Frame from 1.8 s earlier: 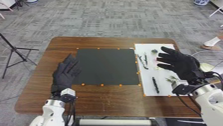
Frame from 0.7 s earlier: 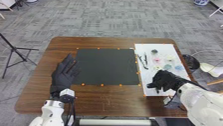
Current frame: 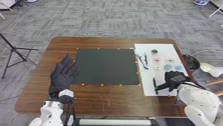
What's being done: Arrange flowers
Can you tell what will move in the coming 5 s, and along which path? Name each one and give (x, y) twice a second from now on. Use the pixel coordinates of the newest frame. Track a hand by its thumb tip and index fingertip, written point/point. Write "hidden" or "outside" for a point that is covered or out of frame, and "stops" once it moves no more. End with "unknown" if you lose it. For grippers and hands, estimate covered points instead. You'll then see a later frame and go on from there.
left black-gloved robot hand: (58, 64)/(69, 54) (58, 64)/(69, 54) (58, 64)/(69, 54) (58, 64)/(69, 54) (57, 65)/(68, 55) (57, 58)/(68, 48) (56, 48)/(67, 36) (57, 37)/(69, 23) (64, 27)/(77, 11) (68, 24)/(82, 7) (66, 24)/(80, 6)
right black-gloved robot hand: (155, 89)/(166, 75) (154, 89)/(163, 76) (153, 89)/(160, 76) (152, 89)/(156, 78) (150, 90)/(153, 80) (136, 85)/(137, 76) (112, 76)/(113, 66) (91, 70)/(91, 59) (83, 72)/(83, 61) (82, 74)/(83, 64) (80, 79)/(81, 69)

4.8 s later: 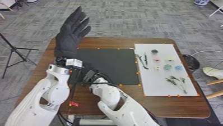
left black-gloved robot hand: (67, 24)/(80, 7) (66, 24)/(80, 6) (66, 24)/(79, 6) (65, 24)/(78, 6) (63, 25)/(76, 9) (62, 31)/(74, 15) (62, 31)/(75, 16) (63, 31)/(75, 16) (61, 39)/(72, 25) (59, 49)/(69, 36) (58, 58)/(68, 46)
right black-gloved robot hand: (80, 79)/(81, 69) (80, 80)/(82, 70) (81, 81)/(82, 71) (83, 80)/(84, 70) (88, 81)/(87, 72) (94, 88)/(90, 80) (88, 89)/(84, 80) (87, 87)/(83, 78) (113, 72)/(113, 63) (146, 59)/(152, 49) (176, 70)/(185, 60)

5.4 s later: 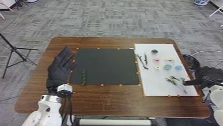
branched leafy green sprig: (177, 84) (177, 84) (178, 77) (161, 68) (130, 66) (109, 67) (105, 71) (104, 71) (100, 73) (99, 74) (99, 75)
left black-gloved robot hand: (57, 57)/(67, 46) (53, 58)/(63, 46) (50, 58)/(60, 47) (49, 60)/(58, 49) (51, 62)/(60, 53) (53, 63)/(62, 54) (55, 62)/(65, 53) (57, 62)/(66, 53) (59, 60)/(68, 51) (59, 59)/(68, 50) (55, 61)/(64, 51)
right black-gloved robot hand: (183, 83)/(194, 73) (176, 90)/(185, 79) (177, 83)/(179, 75) (157, 74)/(159, 67) (127, 70)/(129, 64) (107, 72)/(109, 65) (104, 77)/(106, 70) (103, 76)/(105, 69) (99, 75)/(105, 68) (98, 73)/(106, 65) (114, 64)/(123, 56)

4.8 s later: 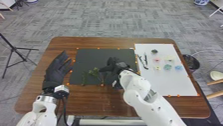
forked dark green sprig: (144, 61) (144, 61) (144, 61) (143, 61) (130, 67) (123, 71) (122, 72) (121, 74) stops
left black-gloved robot hand: (56, 60)/(65, 51) (54, 62)/(62, 52) (53, 63)/(61, 55) stops
right black-gloved robot hand: (99, 70)/(108, 63) (137, 54)/(146, 46) (138, 68)/(147, 58) (142, 66)/(144, 60) (130, 72)/(131, 66) (123, 76)/(124, 69) (121, 77)/(123, 70) (118, 78)/(123, 71) (118, 75)/(126, 68) (134, 68)/(141, 61) (148, 70)/(153, 62)

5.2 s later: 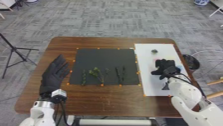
white flower: (157, 68) (157, 68) hidden (114, 58) (79, 77) (75, 78) stops
left black-gloved robot hand: (53, 63)/(61, 55) (53, 63)/(61, 54) (52, 63)/(61, 54) (49, 55)/(59, 45) (49, 36)/(60, 24) (51, 31)/(62, 19) (52, 32)/(63, 19) (54, 37)/(65, 25) (56, 42)/(66, 31) (56, 48)/(67, 37) (57, 54)/(67, 42)
right black-gloved robot hand: (152, 73)/(156, 65) (153, 72)/(155, 64) (153, 69)/(153, 63) (114, 60)/(113, 54) (78, 76)/(74, 69) (75, 77)/(69, 71) (80, 73)/(76, 66) (94, 63)/(93, 54) (108, 53)/(110, 42) (137, 59)/(139, 48) (170, 69)/(170, 59)

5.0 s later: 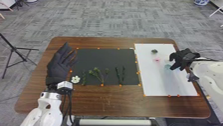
teal flower: (168, 67) (168, 67) hidden hidden hidden (98, 52) (84, 59) (83, 65) (82, 70) (80, 71) (79, 71)
left black-gloved robot hand: (57, 54)/(67, 42) (56, 54)/(67, 43) (56, 54)/(67, 43) (56, 55)/(67, 43) (54, 49)/(63, 37) (51, 34)/(62, 19) (52, 24)/(64, 7) (55, 24)/(67, 7) (53, 25)/(65, 8) (52, 28)/(64, 11) (54, 41)/(65, 26)
right black-gloved robot hand: (170, 69)/(170, 59) (168, 70)/(168, 61) (168, 70)/(166, 64) (164, 69)/(162, 62) (132, 55)/(129, 48) (98, 53)/(94, 46) (84, 61)/(80, 53) (83, 64)/(79, 56) (84, 65)/(79, 56) (89, 64)/(84, 55) (136, 57)/(138, 45)

